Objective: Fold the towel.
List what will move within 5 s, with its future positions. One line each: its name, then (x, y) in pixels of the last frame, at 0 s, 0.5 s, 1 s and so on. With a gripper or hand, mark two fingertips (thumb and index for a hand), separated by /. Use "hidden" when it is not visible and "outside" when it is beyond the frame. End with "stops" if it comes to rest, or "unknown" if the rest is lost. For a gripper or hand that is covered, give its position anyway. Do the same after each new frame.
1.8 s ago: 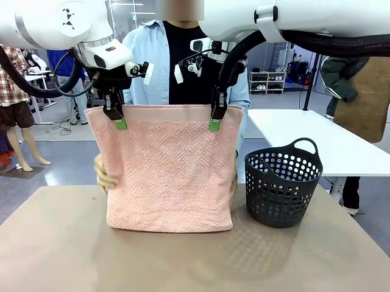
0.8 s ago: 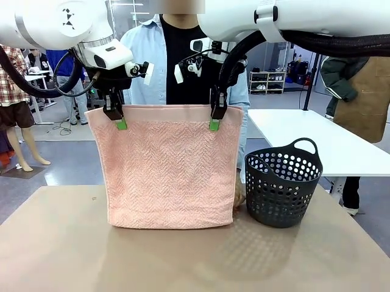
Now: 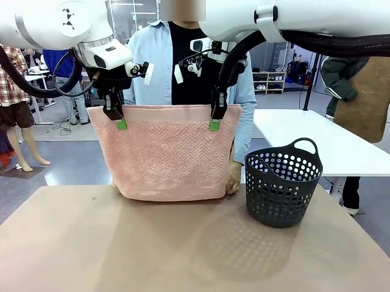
pink towel: (166, 155) (166, 150) (165, 140) (165, 140) (165, 141) (165, 141) (168, 140) (170, 139) (172, 141) stops
hand on the left: (121, 181)/(122, 191) (117, 157)/(119, 169) (106, 103)/(98, 109) (101, 105)/(99, 113) (95, 107)/(100, 116) (93, 108)/(101, 117) (96, 106)/(104, 115) stops
hand on the right: (224, 180)/(227, 189) (229, 158)/(230, 170) (238, 108)/(238, 120) (237, 107)/(236, 118) (237, 106)/(234, 115) (235, 105)/(232, 114) (237, 107)/(236, 113) (239, 107)/(240, 111) (241, 107)/(243, 109) stops
robot's left gripper: (124, 127)/(124, 126) (124, 127)/(124, 126) (124, 127)/(124, 126) (124, 127)/(124, 126) (124, 127)/(124, 126) (124, 127)/(124, 126) (121, 129)/(125, 119) (119, 109)/(122, 97) (86, 86)/(87, 77) (26, 62)/(21, 58) (1, 66)/outside
robot's right gripper: (214, 128)/(214, 129) (214, 128)/(214, 129) (214, 128)/(214, 129) (214, 128)/(214, 129) (214, 128)/(214, 129) (214, 128)/(214, 128) (215, 118)/(216, 129) (224, 103)/(224, 114) (263, 87)/(262, 90) (315, 81)/(314, 79) (349, 87)/(343, 85)

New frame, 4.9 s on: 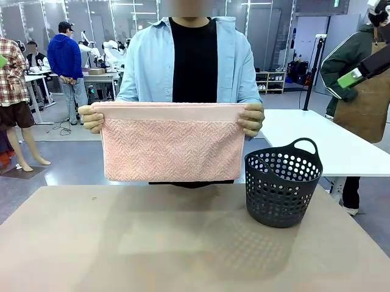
pink towel: (172, 142) (172, 145) (161, 164) (161, 221) (165, 215) (188, 216) (188, 219) (179, 230) stops
black perforated basket: (283, 186) (283, 186) (283, 186) (283, 186) (283, 186) (283, 186) (283, 186) (283, 186) (283, 186) (283, 178) (291, 138)
hand on the left: (96, 108)/(104, 116) (97, 111)/(105, 119) (102, 147)/(96, 159) (113, 204)/(101, 210) (141, 174)/(132, 183) (205, 189)/(197, 195) (186, 176)/(184, 180) (136, 178)/(133, 183) (132, 186)/(127, 193) (148, 187)/(143, 194) (174, 183)/(169, 188)
hand on the right: (243, 106)/(244, 108) (244, 110)/(245, 113) (226, 156)/(230, 165) (212, 203)/(222, 210) (208, 203)/(219, 208) (213, 199)/(220, 207) (205, 202)/(216, 209) (208, 205)/(218, 212) (248, 169)/(249, 173) (265, 144)/(259, 151) (267, 113)/(264, 120)
robot's left gripper: (4, 66)/outside outside outside outside outside outside outside outside outside outside (30, 108)/(15, 105)
robot's right gripper: (344, 87)/(339, 85) (352, 89)/(346, 87) stops

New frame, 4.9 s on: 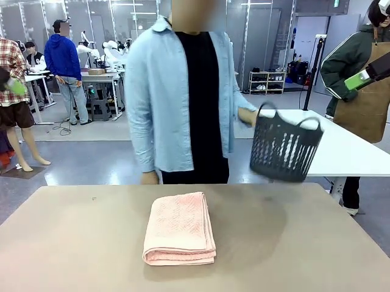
black perforated basket: (285, 147) (308, 112) (302, 113) stops
hand on the left: (158, 186)/(153, 192) (222, 173)/(220, 177) (230, 170)/(237, 170) (235, 170)/(244, 169) (231, 169)/(240, 169) (234, 171)/(242, 171) (238, 175)/(245, 175) (242, 179)/(249, 178) (240, 179)/(248, 179) (239, 178)/(246, 178) (239, 175)/(246, 175)
hand on the right: (260, 117)/(257, 124) (287, 101)/(284, 108) (286, 101)/(283, 109) (282, 98)/(280, 112) (268, 113)/(273, 120) outside outside outside outside outside outside
robot's left gripper: (23, 93)/(9, 90) (51, 167)/(37, 165) (94, 203)/(77, 204) (134, 220)/(116, 226) (152, 216)/(135, 226) (162, 219)/(147, 232) (163, 222)/(149, 237) (165, 226)/(162, 229) (164, 224)/(161, 228) stops

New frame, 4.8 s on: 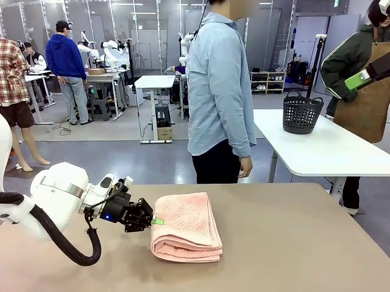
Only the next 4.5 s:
pink towel: (185, 228) (176, 229) (143, 230) (109, 227) (90, 227) (72, 226) (67, 227) stops
robot's left gripper: (163, 224)/(162, 226) (160, 225)/(159, 226) (119, 221)/(118, 223) (81, 212)/(80, 214) (51, 218)/(49, 219) (44, 215)/(35, 226) (44, 210)/(32, 224) (39, 215)/(24, 229) stops

